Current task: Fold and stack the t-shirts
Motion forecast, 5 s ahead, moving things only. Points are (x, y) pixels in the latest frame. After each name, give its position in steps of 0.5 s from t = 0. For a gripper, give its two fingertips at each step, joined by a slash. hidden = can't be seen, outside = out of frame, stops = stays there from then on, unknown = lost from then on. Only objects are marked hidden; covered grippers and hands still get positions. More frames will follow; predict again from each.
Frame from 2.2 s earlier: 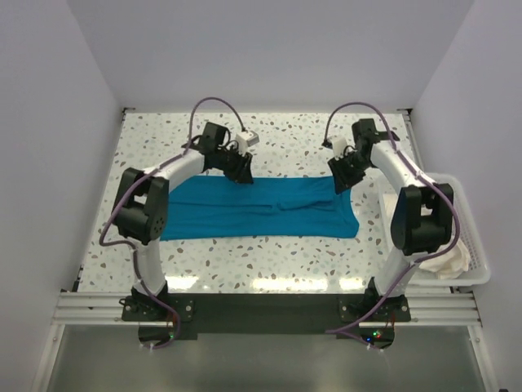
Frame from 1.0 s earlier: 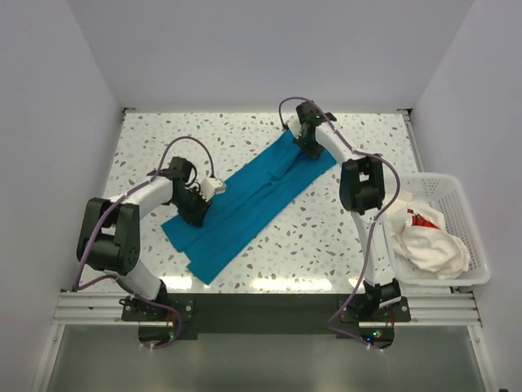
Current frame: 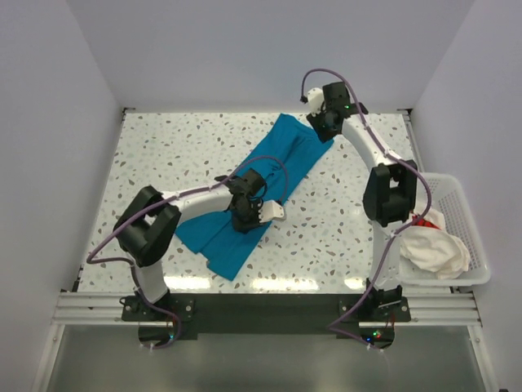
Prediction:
teal t-shirt: (253, 198) (284, 222) (284, 222) (284, 223) (283, 208) (280, 199) stops
robot's left gripper: (246, 230)/(246, 233) (301, 258)/(300, 262) (281, 165)/(284, 168) (271, 173)/(273, 174) (253, 160)/(255, 161) (245, 155)/(249, 156) (233, 184)/(237, 187) (222, 202)/(227, 207) (195, 171)/(203, 175) (189, 162)/(197, 165) (190, 163)/(198, 166)
robot's right gripper: (321, 138)/(325, 135) (335, 157)/(339, 155) (320, 158)/(321, 157) (306, 170)/(306, 170) (297, 147)/(297, 147) (293, 136)/(298, 131) (302, 175)/(304, 173) (294, 257)/(298, 253) (295, 271)/(297, 263) (295, 278)/(296, 272) (295, 280)/(296, 274)

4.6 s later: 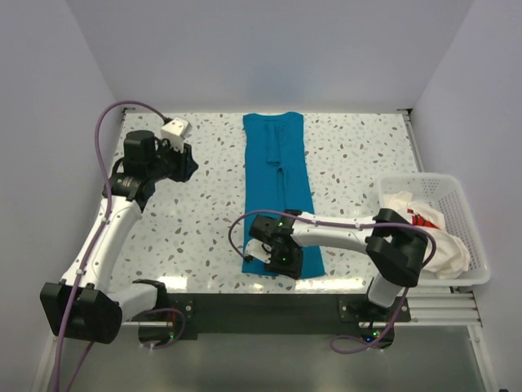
robot's left gripper: (189, 162)/(197, 165) (190, 163)/(198, 166) (187, 162)/(195, 166) (188, 163)/(195, 167) (188, 166)/(200, 172) (212, 216)/(215, 231) (211, 214)/(215, 225) (208, 201)/(215, 211) stops
robot's right gripper: (295, 279)/(296, 272) (296, 280)/(296, 275) (297, 278)/(297, 277) (283, 273)/(283, 273) (285, 284)/(286, 271) (317, 257)/(315, 243) (296, 287)/(293, 278) (292, 287)/(289, 279) (292, 281)/(291, 279) (290, 279)/(290, 279) (277, 275)/(277, 275)

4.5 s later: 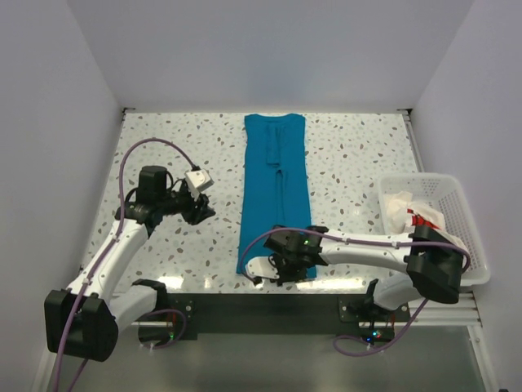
teal t-shirt: (276, 198) (275, 198) (275, 198) (274, 198) (274, 198) (274, 198) (274, 193) (275, 180) (274, 172) (274, 169) (275, 166)
robot's left gripper: (209, 202)/(215, 212) (209, 200)/(215, 210) (208, 200)/(215, 212) (215, 207)/(218, 221) (239, 259)/(232, 274) (243, 265)/(236, 274) (245, 257)/(245, 258) (248, 213)/(248, 214) (250, 173)/(250, 174) (251, 161)/(251, 161) (251, 160)/(251, 161)
robot's right gripper: (288, 278)/(288, 278) (276, 276)/(276, 276) (278, 283)/(277, 279) (299, 255)/(295, 243) (315, 285)/(307, 274) (307, 281)/(302, 275) (298, 268)/(298, 268) (290, 219)/(290, 218) (289, 190)/(289, 189) (294, 173)/(294, 173) (297, 167)/(297, 167)

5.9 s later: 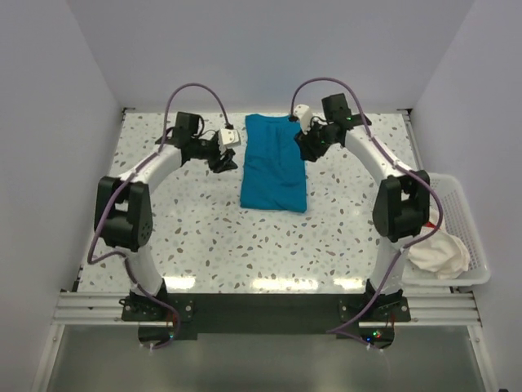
robot's left gripper: (236, 155)/(238, 167) (232, 197)/(239, 204) (236, 201)/(242, 206) (243, 205)/(244, 207) (240, 206)/(240, 206) (237, 215)/(237, 215) (232, 201)/(235, 209) (244, 212)/(241, 228) (243, 218)/(243, 218) (242, 217)/(242, 217) (241, 196)/(241, 196)
robot's right gripper: (301, 159)/(307, 152) (300, 204)/(308, 202) (300, 214)/(307, 213) (301, 212)/(302, 212) (305, 209)/(306, 209) (308, 223)/(311, 222) (309, 205)/(312, 203) (297, 231)/(299, 222) (299, 222)/(299, 222) (297, 212)/(297, 212) (300, 202)/(301, 194)

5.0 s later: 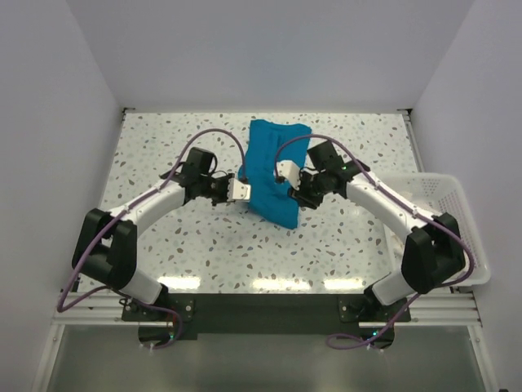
teal t-shirt: (275, 171) (275, 170) (275, 167) (275, 165) (274, 190) (272, 211) (267, 199) (271, 203) (276, 217) (278, 218) (273, 236)
robot's left gripper: (241, 197)/(241, 197) (238, 208)/(238, 208) (237, 209)/(237, 209) (234, 195)/(234, 195) (235, 221)/(235, 221) (238, 206)/(238, 206) (242, 164)/(242, 164) (247, 191)/(247, 191) (246, 198)/(246, 198) (253, 195)/(253, 195) (243, 215)/(243, 215)
robot's right gripper: (298, 206)/(300, 198) (287, 234)/(288, 224) (287, 226)/(287, 225) (292, 199)/(292, 199) (302, 224)/(302, 224) (305, 218)/(305, 218) (295, 183)/(295, 183) (296, 190)/(296, 190) (301, 197)/(301, 197) (304, 200)/(304, 200) (300, 214)/(300, 214)

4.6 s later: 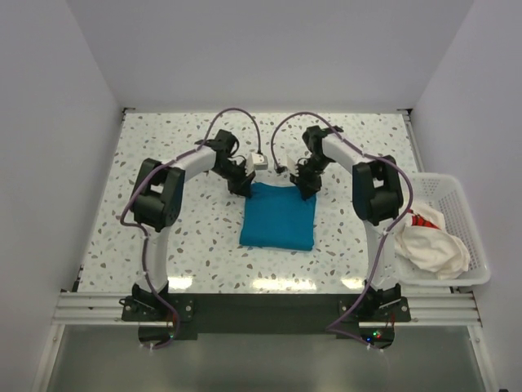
teal t-shirt: (279, 217) (270, 244) (269, 245) (269, 245) (269, 245) (269, 245) (270, 244) (272, 238) (272, 234) stops
robot's left gripper: (252, 196)/(252, 196) (242, 215)/(242, 215) (262, 200)/(260, 208) (277, 215)/(274, 224) (276, 221)/(276, 221) (277, 218)/(277, 218) (276, 213)/(276, 213) (279, 202)/(279, 202) (278, 196)/(278, 196) (282, 185)/(281, 190) (266, 183)/(265, 192)
robot's right gripper: (304, 199)/(304, 199) (300, 224)/(300, 224) (295, 196)/(296, 194) (288, 198)/(289, 198) (286, 198)/(287, 198) (269, 213)/(270, 213) (269, 222)/(269, 222) (268, 224)/(269, 224) (268, 224)/(269, 224) (268, 224)/(269, 224) (272, 217)/(275, 215)

